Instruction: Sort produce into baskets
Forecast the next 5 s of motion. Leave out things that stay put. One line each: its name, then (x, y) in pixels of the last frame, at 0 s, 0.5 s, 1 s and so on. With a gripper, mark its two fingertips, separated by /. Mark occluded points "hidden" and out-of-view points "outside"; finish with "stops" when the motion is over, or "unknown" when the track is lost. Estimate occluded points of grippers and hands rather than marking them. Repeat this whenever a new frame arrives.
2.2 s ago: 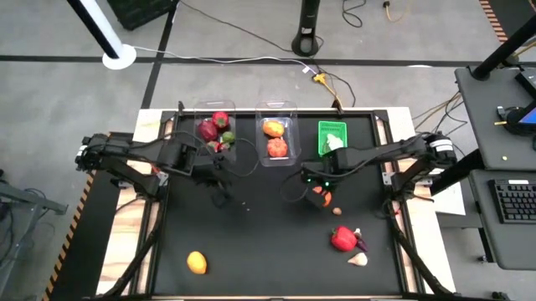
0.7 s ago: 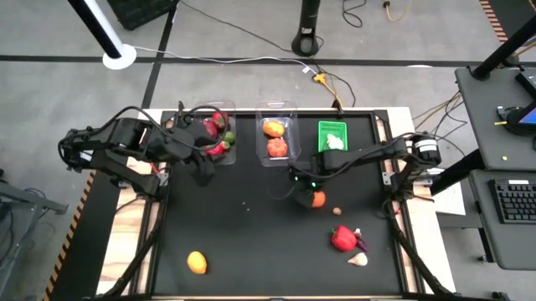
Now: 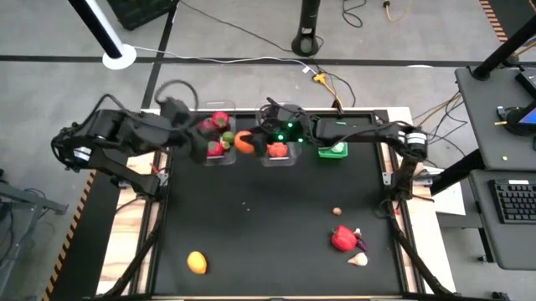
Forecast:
orange fruit: (245, 142) (223, 134) (222, 139) (223, 145) (224, 152) (224, 152) (224, 152) hidden (224, 152) stops
left gripper: (199, 161)/(209, 120) (197, 150)/(202, 105) (196, 160)/(204, 125) (196, 171)/(207, 147) (195, 183)/(209, 169) (208, 196)/(223, 187) (216, 201)/(230, 193) (219, 194)/(234, 185) (221, 190)/(236, 182) stops
right gripper: (240, 138)/(245, 150) (218, 131)/(224, 142) (229, 133)/(237, 145) (242, 135)/(251, 148) (255, 137)/(266, 152) (290, 163)/(303, 178) (323, 196)/(337, 205) (328, 206)/(342, 212) (331, 208)/(341, 214) (332, 207)/(339, 213) (323, 180)/(328, 186)

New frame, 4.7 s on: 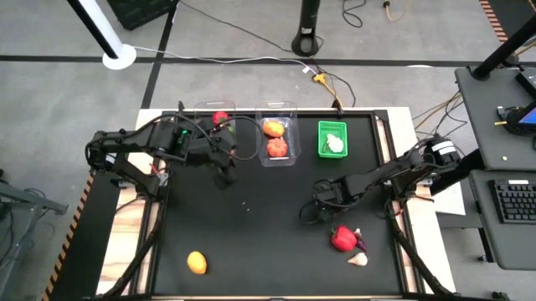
red bell pepper: (343, 238) (343, 238) (343, 238) (343, 238) (343, 238) (343, 238) (343, 238) (343, 238) (343, 238) (341, 237) (330, 223)
right gripper: (332, 206)/(338, 212) (315, 157)/(319, 164) (325, 130)/(330, 137) (325, 124)/(332, 133) (321, 128)/(329, 140) (321, 181)/(335, 190) (329, 218)/(347, 226) (332, 235)/(352, 244) (334, 234)/(351, 247) (333, 230)/(347, 246) (325, 215)/(335, 234)

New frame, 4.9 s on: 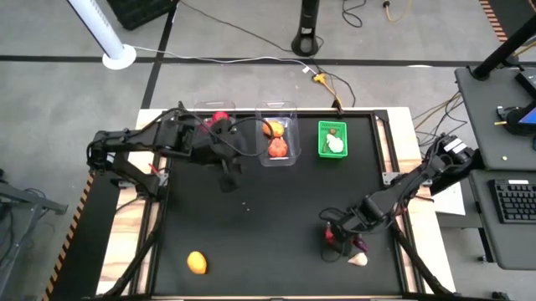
red bell pepper: (338, 234) (301, 179) (279, 161) (268, 154) (277, 131) (284, 116) (286, 118) (284, 119) (285, 122) stops
left gripper: (225, 192)/(241, 185) (260, 170)/(261, 151) (251, 161)/(254, 147) (249, 160)/(252, 142) (245, 155)/(245, 135) (234, 156)/(236, 138) (220, 166)/(233, 150) (220, 166)/(233, 150) (217, 169)/(230, 153) (214, 175)/(227, 159) (216, 178)/(231, 165)
right gripper: (331, 227)/(343, 245) (303, 168)/(303, 190) (285, 153)/(282, 175) (276, 147)/(272, 169) (278, 123)/(277, 143) (280, 109)/(282, 126) (280, 112)/(284, 127) (277, 113)/(283, 128) (278, 115)/(287, 130) (290, 128)/(301, 143) (312, 160)/(325, 174)

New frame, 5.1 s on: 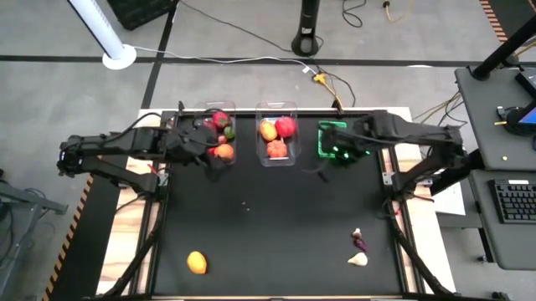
left gripper: (217, 179)/(231, 166) (225, 185)/(237, 175) (226, 186)/(238, 176) (226, 186)/(238, 176) (226, 186)/(238, 176) (226, 186)/(238, 176) (226, 186)/(238, 176) (227, 186)/(238, 176) (224, 187)/(236, 177) (213, 199)/(228, 191) (202, 220)/(219, 212)
right gripper: (317, 166)/(329, 180) (338, 218)/(351, 224) (345, 231)/(358, 236) (348, 232)/(360, 238) (351, 231)/(360, 237) (353, 231)/(359, 237) (343, 212)/(348, 218) (322, 155)/(326, 162) (322, 129)/(326, 136) stops

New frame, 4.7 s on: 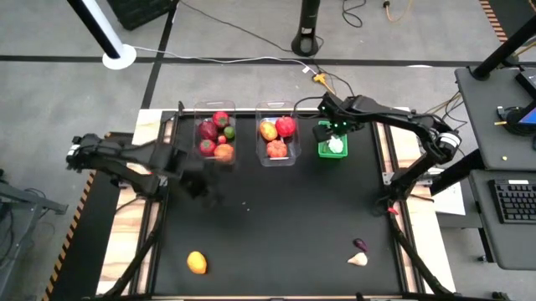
yellow lemon: (197, 263) hidden hidden hidden hidden (198, 241) (214, 176) (214, 128) (218, 134) (220, 138) (221, 138)
left gripper: (206, 207)/(223, 199) (200, 229)/(217, 220) (194, 251)/(211, 242) (189, 267)/(206, 258) (189, 262)/(206, 253) (189, 246)/(206, 237) (213, 186)/(223, 171) (217, 137)/(218, 121) (222, 140)/(218, 125) (224, 145)/(221, 130) (223, 154)/(228, 137)
right gripper: (322, 129)/(326, 135) (321, 128)/(326, 137) (320, 128)/(326, 138) (319, 127)/(327, 139) (319, 127)/(327, 139) (319, 127)/(327, 139) (320, 125)/(327, 138) (322, 124)/(329, 137) (321, 130)/(328, 144) (323, 150)/(331, 164) (329, 189)/(339, 201)

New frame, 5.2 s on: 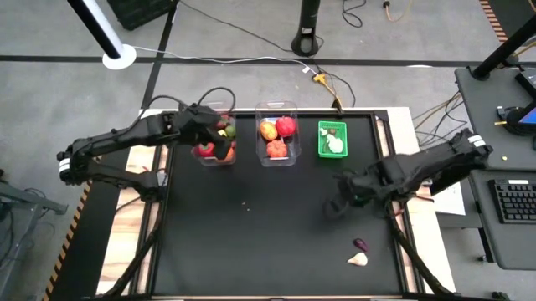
small purple eggplant: (360, 244) (360, 244) hidden hidden hidden hidden hidden hidden hidden (322, 146) (322, 146)
left gripper: (223, 157)/(230, 140) (222, 156)/(230, 138) (224, 156)/(232, 138) (224, 156)/(232, 138) (229, 159)/(239, 142) (232, 166)/(243, 151) (230, 170)/(243, 155) (229, 171)/(243, 156) stops
right gripper: (332, 205)/(343, 216) (349, 236)/(361, 242) (353, 242)/(365, 248) (355, 240)/(361, 247) (335, 203)/(340, 210) (322, 152)/(326, 158) (320, 135)/(324, 144) (318, 140)/(324, 151) (323, 186)/(335, 197) (344, 243)/(360, 249) (351, 259)/(367, 264)

